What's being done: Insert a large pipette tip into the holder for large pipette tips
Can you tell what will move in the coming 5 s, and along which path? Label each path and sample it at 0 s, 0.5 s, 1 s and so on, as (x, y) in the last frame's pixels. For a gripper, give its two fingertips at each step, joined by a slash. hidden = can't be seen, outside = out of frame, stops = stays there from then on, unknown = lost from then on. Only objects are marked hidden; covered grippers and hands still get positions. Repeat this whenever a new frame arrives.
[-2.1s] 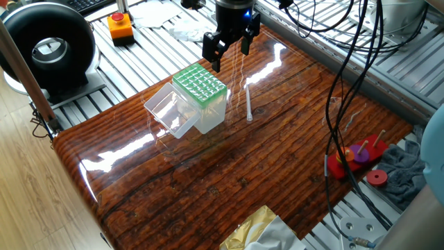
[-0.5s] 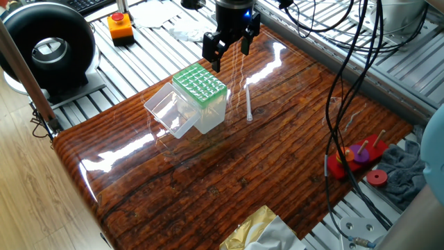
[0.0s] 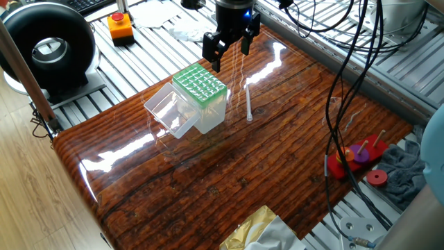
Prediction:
gripper: (218, 69)/(244, 55) (218, 70)/(244, 55) (229, 65)/(229, 65) (220, 61)/(220, 61) (213, 52)/(213, 52) (213, 47)/(213, 47) (228, 53)/(228, 53) (234, 56)/(234, 56) (232, 56)/(232, 56) (234, 58)/(234, 58) (237, 57)/(237, 57)

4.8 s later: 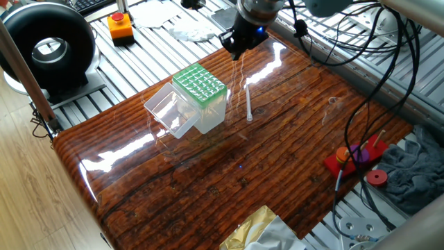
gripper: (235, 58)/(235, 58) (238, 57)/(238, 57) (236, 56)/(236, 56) (237, 59)/(237, 59) (250, 63)/(250, 63) (251, 66)/(251, 66) (240, 69)/(241, 69) (238, 80)/(238, 80) (242, 83)/(242, 83) stops

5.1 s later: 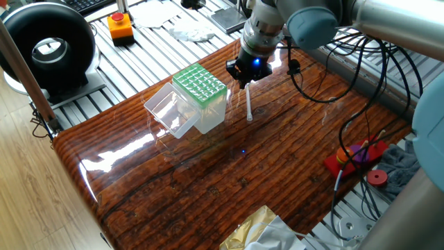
large translucent pipette tip: (249, 104) (249, 104) (249, 104) (249, 104) (249, 105) (248, 106) (248, 113) stops
gripper: (243, 86)/(243, 86) (245, 90)/(245, 90) (248, 89)/(249, 89) (254, 87)/(255, 87) (249, 92)/(250, 92) (249, 98)/(249, 98) (252, 92)/(253, 92) (250, 95)/(250, 95) (246, 99)/(246, 99) (244, 103)/(245, 103) (246, 104)/(246, 104)

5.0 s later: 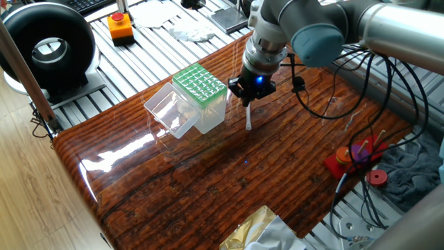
clear tip holder box with green rack: (189, 101) (189, 101) (189, 101) (187, 103) (185, 104) (182, 108) (173, 118) stops
gripper: (246, 104)/(246, 104) (247, 105)/(247, 105) (243, 106)/(243, 106) (235, 100)/(236, 100) (237, 105)/(237, 105) (235, 109)/(236, 108) (239, 112)/(239, 112) (243, 109)/(244, 109) (241, 106)/(241, 106) (236, 109)/(237, 109) (235, 114)/(235, 114)

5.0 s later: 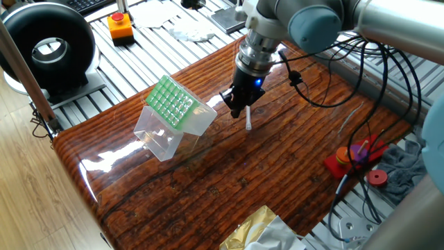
gripper: (235, 115)/(235, 115) (236, 118)/(236, 118) (238, 121)/(238, 121) (239, 124)/(239, 124) (239, 123)/(239, 123) (237, 123)/(238, 123) (238, 123)/(238, 123) (237, 123)/(237, 123) (238, 124)/(239, 124) (243, 126)/(243, 126) (249, 128)/(249, 128)

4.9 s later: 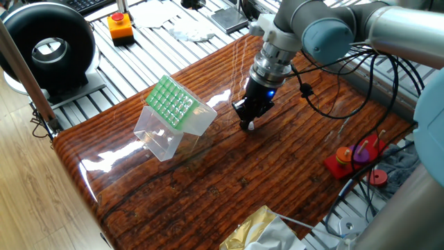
large translucent pipette tip: (250, 114) (258, 114) (267, 113) (272, 112) stops
gripper: (245, 127)/(245, 127) (251, 128)/(251, 128) (250, 128)/(250, 128) (257, 114)/(257, 114) (259, 107)/(259, 107) (260, 102)/(261, 101) (263, 104)/(263, 104) (270, 107)/(270, 107) (273, 109)/(273, 109) (271, 111)/(277, 110) (275, 113)/(279, 113)

